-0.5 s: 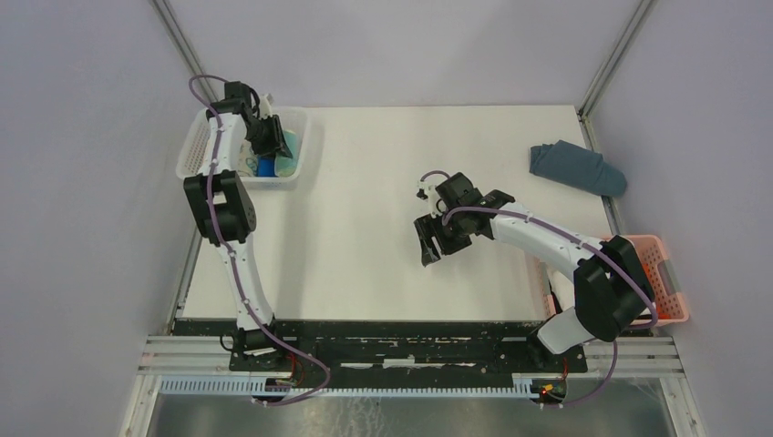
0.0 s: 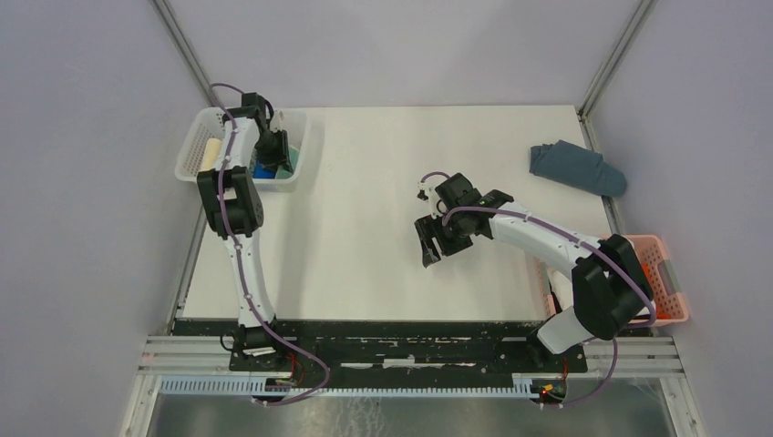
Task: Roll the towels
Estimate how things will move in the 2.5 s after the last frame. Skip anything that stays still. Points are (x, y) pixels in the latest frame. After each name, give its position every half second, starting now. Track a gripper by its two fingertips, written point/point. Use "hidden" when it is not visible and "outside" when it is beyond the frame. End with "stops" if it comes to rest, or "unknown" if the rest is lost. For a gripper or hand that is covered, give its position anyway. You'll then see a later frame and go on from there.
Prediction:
robot's left gripper: (282, 174)/(290, 172) (277, 176)/(293, 175) (276, 176)/(295, 174) (271, 175)/(293, 172) (254, 171)/(288, 161) (228, 224)/(258, 206)
robot's right gripper: (424, 263)/(443, 254) (423, 263)/(442, 255) (421, 260)/(441, 252) (429, 248)/(451, 238) (487, 203)/(524, 200) (527, 193)/(569, 198)

